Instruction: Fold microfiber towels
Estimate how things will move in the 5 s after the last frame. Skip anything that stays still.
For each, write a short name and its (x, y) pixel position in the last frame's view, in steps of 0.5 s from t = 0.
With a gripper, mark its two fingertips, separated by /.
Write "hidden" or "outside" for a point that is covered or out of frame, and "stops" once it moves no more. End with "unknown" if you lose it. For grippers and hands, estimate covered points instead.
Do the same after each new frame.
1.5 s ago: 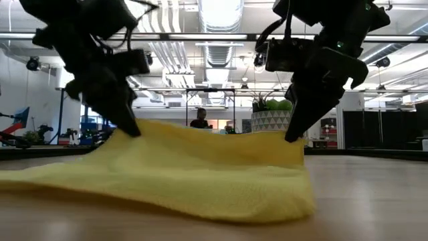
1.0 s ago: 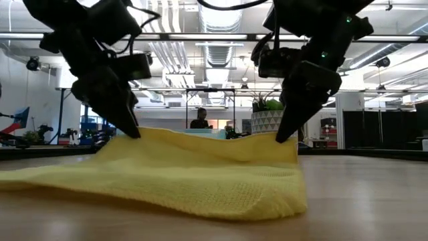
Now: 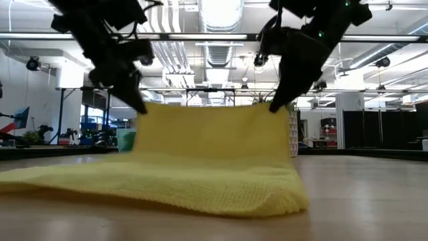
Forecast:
yellow microfiber towel: (191, 167) (183, 161) (176, 154) (170, 148) (167, 145) (164, 141) (160, 152) (155, 165) (163, 175) (180, 183) (184, 184)
robot's left gripper: (145, 115)/(145, 115) (126, 95)/(126, 95) (84, 104)/(84, 104) (53, 107)/(53, 107) (4, 143)/(4, 143) outside outside outside outside (7, 134)/outside (100, 132)/(92, 124)
robot's right gripper: (271, 114)/(271, 114) (272, 80)/(272, 80) (256, 83)/(256, 83) (254, 85)/(254, 85) (272, 75)/(272, 75) (268, 57)/(268, 57) (272, 68)/(272, 68) (284, 155)/(284, 155) (298, 158)/(297, 167) (246, 1)/(256, 41) (261, 111)/(271, 127)

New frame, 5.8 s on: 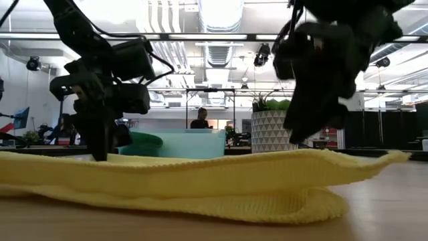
yellow microfiber towel: (184, 184) (184, 184) (193, 175) (208, 159) (205, 156) (202, 154) (202, 155) (204, 159) stops
robot's left gripper: (95, 178)/(92, 176) (95, 175)/(94, 175) (108, 159)/(108, 159) (144, 138)/(144, 138) (134, 113)/(134, 113) (109, 131)/(109, 131) (95, 148)/(95, 148) (103, 138)/(95, 126) (89, 158)/(92, 146) (107, 154)/(116, 136) (83, 147)/(91, 127)
robot's right gripper: (285, 129)/(290, 142) (285, 171)/(289, 181) (295, 177)/(294, 177) (283, 135)/(283, 135) (286, 110)/(286, 110) (285, 141)/(285, 141) (294, 164)/(294, 164) (294, 135)/(294, 142) (247, 108)/(250, 117) (203, 105)/(208, 115) (153, 134)/(159, 141)

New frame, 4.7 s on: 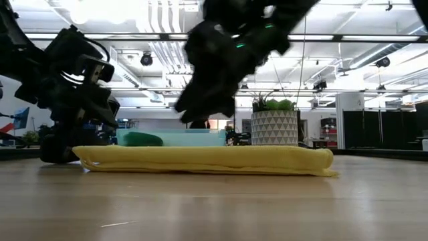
yellow microfiber towel: (204, 159) (204, 159) (203, 159) (176, 152) (168, 151) (159, 146) (159, 147) (169, 145) (171, 148) stops
robot's left gripper: (105, 149)/(113, 131) (75, 143)/(82, 122) (86, 135)/(90, 115) (95, 144)/(94, 128) (106, 132)/(100, 117) (102, 128)/(94, 109) (93, 135)/(86, 113) (108, 123)/(102, 101) (107, 124)/(107, 124) (105, 128)/(105, 128) (106, 127)/(106, 127)
robot's right gripper: (178, 110)/(183, 120) (158, 154)/(162, 158) (159, 157)/(159, 157) (149, 134)/(149, 134) (145, 129)/(145, 129) (138, 119)/(138, 119) (142, 122)/(142, 122) (146, 127)/(146, 127) (148, 128)/(148, 128) (171, 121)/(174, 125) (177, 150)/(177, 150)

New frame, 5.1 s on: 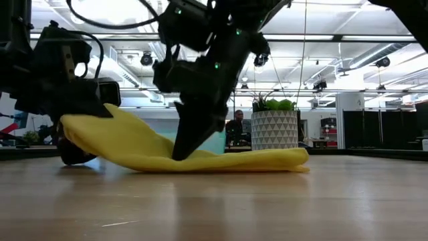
yellow microfiber towel: (171, 149) (181, 137) (206, 138) (240, 139) (284, 137) (262, 135) (214, 136) (198, 135) (201, 134) (205, 134) (207, 136)
robot's left gripper: (108, 124)/(108, 124) (139, 86)/(139, 86) (180, 84)/(180, 84) (227, 100)/(227, 100) (258, 90)/(258, 90) (219, 83)/(219, 83) (181, 88)/(181, 88) (191, 89)/(191, 89) (189, 92)/(189, 92) (201, 95)/(201, 95) (230, 94)/(230, 94)
robot's right gripper: (176, 159)/(176, 159) (174, 146)/(174, 146) (246, 112)/(246, 112) (300, 103)/(300, 103) (299, 123)/(299, 123) (255, 166)/(255, 166) (170, 161)/(170, 161) (173, 155)/(173, 155) (198, 125)/(198, 125) (270, 133)/(270, 133) (255, 169)/(255, 169)

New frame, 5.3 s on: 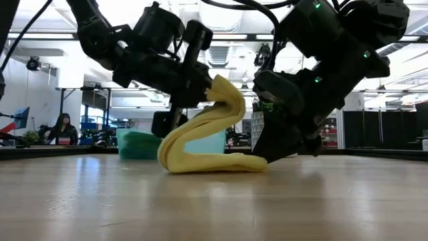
yellow microfiber towel: (209, 137) (211, 153) (221, 154) (227, 154) (227, 154) (227, 155) (226, 158) (224, 158) (228, 158) (236, 159) (236, 159)
robot's left gripper: (232, 99)/(232, 98) (220, 117)/(229, 90) (209, 89)/(213, 53) (210, 103)/(209, 78) (205, 112)/(205, 101) (196, 155)/(196, 151) (189, 124)/(189, 118) (181, 146)/(181, 145) (174, 162)/(174, 162) (182, 115)/(182, 115) (176, 111)/(176, 111)
robot's right gripper: (252, 168)/(252, 169) (253, 169)/(253, 169) (271, 152)/(271, 152) (258, 77)/(258, 79) (257, 114)/(251, 126) (253, 140)/(248, 148) (248, 96)/(247, 112) (278, 120)/(278, 121) (265, 168)/(265, 168) (290, 132)/(290, 132) (268, 120)/(277, 137)

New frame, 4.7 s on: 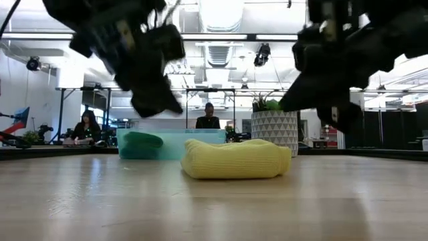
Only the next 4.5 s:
yellow microfiber towel: (236, 159) (236, 159) (236, 159) (236, 159) (226, 160) (199, 161) (198, 160) (202, 160) (203, 159) (200, 153)
robot's left gripper: (183, 109)/(183, 109) (168, 112)/(168, 112) (164, 115)/(164, 115) (199, 96)/(199, 96) (194, 152)/(194, 152) (145, 156)/(145, 156) (160, 151)/(160, 151) (160, 173)/(160, 173) stops
robot's right gripper: (281, 109)/(281, 110) (264, 125)/(282, 155) (269, 136)/(292, 171) (279, 133)/(313, 175) (269, 146)/(304, 176) (255, 147)/(284, 169) (257, 145)/(279, 174) (251, 152)/(273, 177) (242, 149)/(264, 171) (229, 132)/(236, 141)

